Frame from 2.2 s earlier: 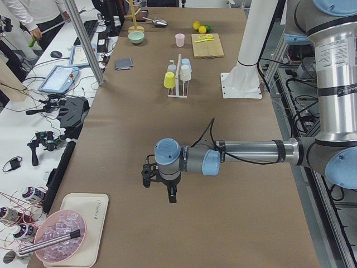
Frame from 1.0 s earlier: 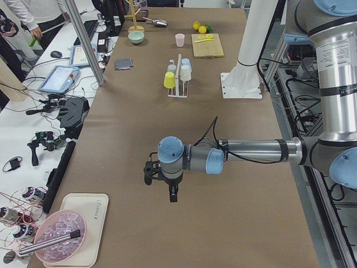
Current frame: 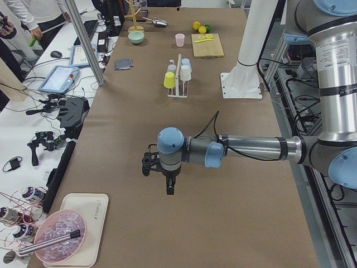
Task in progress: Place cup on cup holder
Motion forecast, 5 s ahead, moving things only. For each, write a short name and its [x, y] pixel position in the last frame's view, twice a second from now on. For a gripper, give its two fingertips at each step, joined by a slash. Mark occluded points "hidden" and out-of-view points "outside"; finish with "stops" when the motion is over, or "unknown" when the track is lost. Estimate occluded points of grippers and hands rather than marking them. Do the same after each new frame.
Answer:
robot's left gripper: [170, 191]/[171, 171] [156, 178]/[159, 160] [134, 156]/[139, 140] [122, 140]/[128, 125] [125, 135]/[130, 123] [128, 137]/[132, 125] [135, 139]/[139, 128] [142, 135]/[145, 123] [148, 137]/[151, 125] [155, 146]/[159, 135] [161, 153]/[167, 143]
robot's right gripper: [178, 11]/[179, 7] [173, 17]/[174, 13] [167, 21]/[169, 17] [166, 28]/[168, 22] [169, 34]/[170, 29] [172, 39]/[173, 33] [175, 41]/[176, 35] stops

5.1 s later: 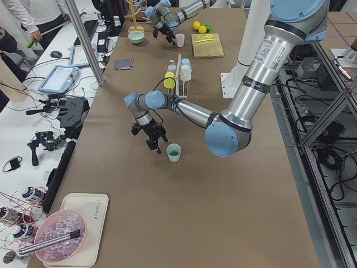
mint green cup: [174, 152] [174, 152] [174, 152] [174, 152] [174, 152] [175, 152] [177, 152] [175, 149] [169, 143] [163, 137] [154, 130]
pink cup: [180, 40] [180, 40] [180, 40] [180, 40] [180, 40] [179, 39] [178, 37] [176, 34] [174, 30] [172, 26] [171, 23]
robot's left gripper: [161, 154]/[168, 143] [162, 157]/[170, 148] [165, 157]/[172, 148] [167, 157]/[174, 148] [167, 158]/[175, 148] [170, 160]/[177, 151] [172, 161]/[180, 152] [176, 160]/[182, 154] [173, 156]/[178, 149] [163, 150]/[168, 142] [147, 137]/[152, 128]
robot's right gripper: [176, 44]/[176, 38] [178, 45]/[177, 40] [179, 45]/[179, 40] [180, 45]/[180, 40] [181, 45]/[181, 41] [181, 45]/[181, 41] [179, 43]/[179, 39] [176, 39]/[176, 36] [174, 35]/[174, 32] [172, 30]/[171, 27] [171, 29]/[170, 27]

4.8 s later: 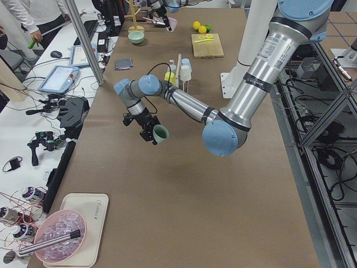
mint green cup: [160, 133] [147, 124] [135, 115] [127, 104] [123, 92] [120, 80] [126, 66] [134, 52] [146, 51] [157, 51] [168, 52]
pink cup: [171, 24] [170, 22] [168, 21] [166, 20] [165, 19] [163, 18] stops
robot's left gripper: [154, 143]/[159, 135] [139, 129]/[143, 120] [126, 122]/[130, 114] [119, 118]/[123, 109] [114, 111]/[118, 102] [112, 91]/[116, 81] [121, 70]/[125, 60] [129, 57]/[133, 48] [139, 52]/[144, 42] [153, 52]/[158, 43] [164, 55]/[169, 46]
robot's right gripper: [171, 30]/[170, 27] [170, 28]/[168, 25] [168, 24]/[165, 23] [167, 24]/[164, 23] [166, 23]/[162, 23] [164, 21]/[160, 20] [163, 20]/[158, 20] [161, 21]/[155, 20] [161, 21]/[156, 21] [163, 21]/[157, 21] [165, 20]/[158, 20]

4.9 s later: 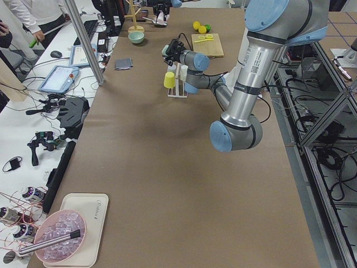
mint green cup: [167, 51] [171, 54] [176, 56] [177, 59] [179, 62] [179, 64] [179, 65] [179, 65] [179, 66] [179, 68] [181, 73]
robot's left gripper: [163, 56]/[168, 46] [167, 54]/[174, 45] [171, 59]/[177, 51] [173, 64]/[179, 56] [174, 66]/[180, 58] [174, 67]/[180, 59] [174, 68]/[179, 60] [174, 69]/[179, 61] stops

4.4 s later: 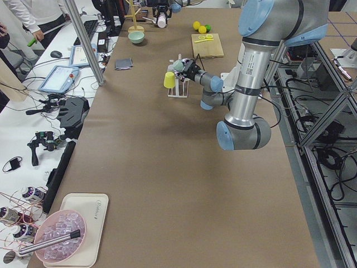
mint green cup: [179, 66] [181, 71] [182, 76] [184, 80] stops
pink cup: [162, 21] [162, 21] [162, 21] [162, 21] [162, 21] [162, 21] [163, 22] [164, 23] [165, 25] [167, 28] [170, 32]
robot's left gripper: [173, 69]/[179, 61] [174, 71]/[180, 63] [175, 71]/[180, 63] [176, 70]/[183, 58] [174, 66]/[182, 54] [166, 63]/[175, 52] [156, 68]/[164, 57] [143, 83]/[151, 71] [131, 106]/[139, 93] [125, 125]/[131, 110] [122, 138]/[126, 123]
robot's right gripper: [166, 24]/[158, 23] [166, 24]/[158, 23] [166, 24]/[158, 23] [166, 24]/[158, 23] [167, 23]/[158, 23] [167, 23]/[158, 23] [167, 23]/[158, 23] [169, 26]/[160, 26] [170, 28]/[161, 28] [174, 32]/[165, 33] [177, 36]/[168, 37]

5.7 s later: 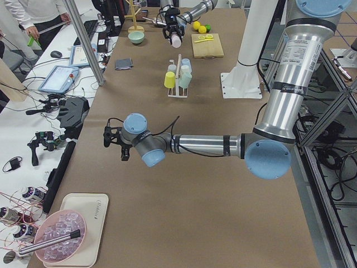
pink cup: [176, 41] [175, 44] [173, 47] [172, 50] [174, 52] [176, 55] [176, 56] stops
robot's left gripper: [124, 159]/[124, 142] [129, 174]/[129, 157] [138, 192]/[138, 174] [150, 208]/[150, 188] [155, 210]/[156, 190] [163, 218]/[164, 197] [163, 221]/[163, 200] [162, 219]/[162, 198] stops
robot's right gripper: [182, 43]/[173, 44] [179, 46]/[170, 47] [175, 48]/[165, 49] [178, 51]/[169, 53] [183, 56]/[174, 57] [184, 57]/[175, 58] [183, 58]/[174, 59] [182, 59]/[173, 60] stops

